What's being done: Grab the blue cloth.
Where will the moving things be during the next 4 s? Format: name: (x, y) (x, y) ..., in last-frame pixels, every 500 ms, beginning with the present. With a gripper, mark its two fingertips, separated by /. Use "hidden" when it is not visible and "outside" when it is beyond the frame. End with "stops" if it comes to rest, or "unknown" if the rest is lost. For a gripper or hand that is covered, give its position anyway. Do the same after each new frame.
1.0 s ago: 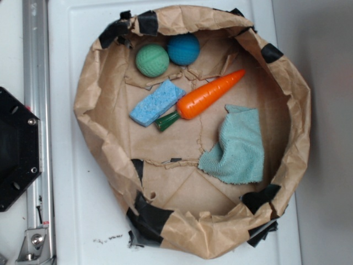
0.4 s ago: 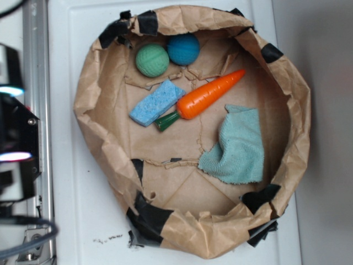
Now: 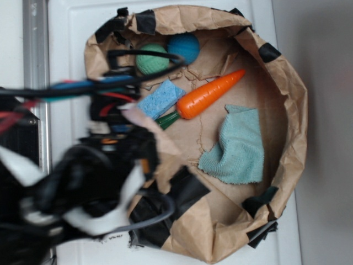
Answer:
light blue cloth: (237, 147) (237, 147) (237, 147) (237, 147) (237, 147) (232, 144) (217, 95) (210, 89) (206, 86)
black robot gripper: (132, 141)/(130, 196) (153, 103)/(154, 156) (168, 75)/(168, 127) (207, 95)/(207, 145) (233, 120)/(232, 162) (232, 132)/(232, 149) (207, 109)/(207, 120) (195, 112)/(195, 123) (188, 113)/(188, 124)

